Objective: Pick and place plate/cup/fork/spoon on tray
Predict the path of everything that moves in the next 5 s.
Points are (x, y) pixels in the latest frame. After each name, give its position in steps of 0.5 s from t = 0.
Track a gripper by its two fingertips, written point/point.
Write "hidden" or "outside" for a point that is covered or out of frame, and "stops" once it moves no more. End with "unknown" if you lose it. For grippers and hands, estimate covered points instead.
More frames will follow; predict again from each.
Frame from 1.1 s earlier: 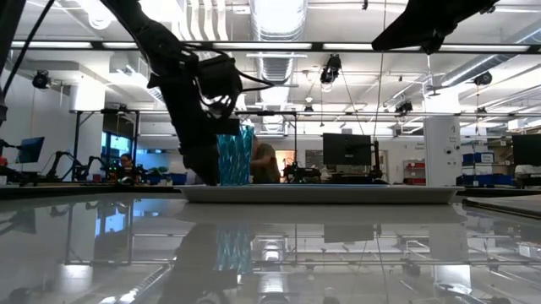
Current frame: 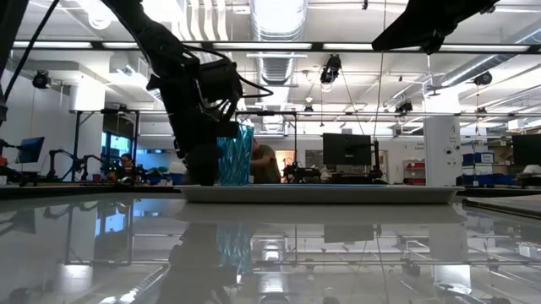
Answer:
robot's left gripper: (209, 191)/(209, 191) (215, 186)/(215, 186) (207, 185)/(207, 185) (216, 185)/(216, 185) (210, 190)/(210, 190) (219, 187)/(219, 187) (223, 171)/(223, 171) (218, 143)/(218, 143) (193, 122)/(193, 122) (169, 133)/(169, 133) (158, 112)/(158, 112)
robot's right gripper: (370, 34)/(370, 34) (371, 37)/(371, 37) (371, 37)/(371, 37) (371, 37)/(371, 37) (371, 37)/(371, 37) (371, 37)/(371, 37) (373, 41)/(373, 41) (378, 41)/(378, 42) (399, 16)/(399, 16) (421, 10)/(421, 11) (450, 10)/(450, 10)

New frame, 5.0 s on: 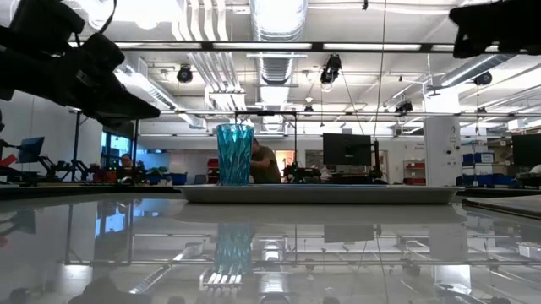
robot's left gripper: (158, 112)/(158, 112) (149, 105)/(149, 105) (136, 86)/(136, 86) (141, 99)/(141, 99) (141, 114)/(141, 114) (140, 126)/(140, 126) (138, 137)/(138, 137) (135, 149)/(135, 149) (131, 161)/(131, 161) (127, 172)/(127, 172) (122, 182)/(122, 182)
robot's right gripper: (450, 10)/(450, 10) (462, 25)/(462, 25) (499, 38)/(499, 38) (465, 54)/(465, 54) stops

